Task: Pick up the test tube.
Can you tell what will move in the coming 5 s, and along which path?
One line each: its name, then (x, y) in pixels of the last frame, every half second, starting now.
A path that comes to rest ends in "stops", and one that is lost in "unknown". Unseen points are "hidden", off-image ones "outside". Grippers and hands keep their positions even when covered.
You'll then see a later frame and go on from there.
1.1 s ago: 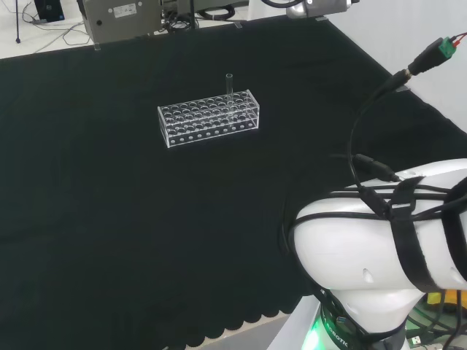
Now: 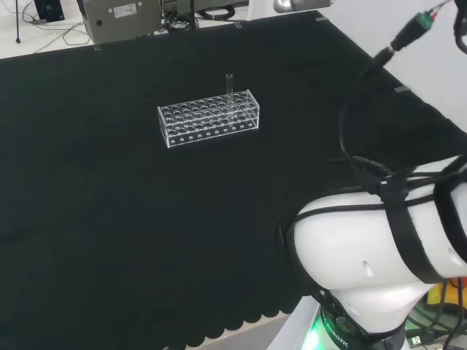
robot's hand: outside outside (207, 3) (215, 27) (220, 42) (221, 58) (223, 65) (229, 73) (224, 81) (220, 85) (222, 88)

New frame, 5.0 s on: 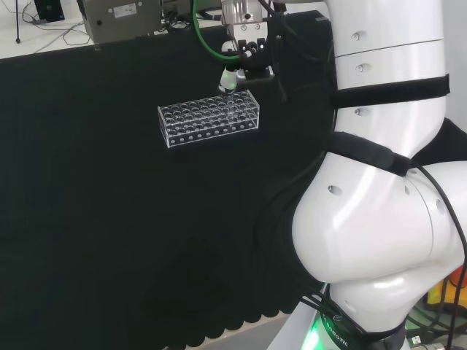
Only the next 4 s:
clear test tube: (231, 98) (230, 99) (228, 100) (227, 101) (227, 99) (226, 95) (225, 86) (222, 74) (221, 66)
robot's hand: (222, 88) (221, 88) (220, 88) (213, 90) (214, 88) (213, 85) (211, 74) (210, 60) (210, 42)

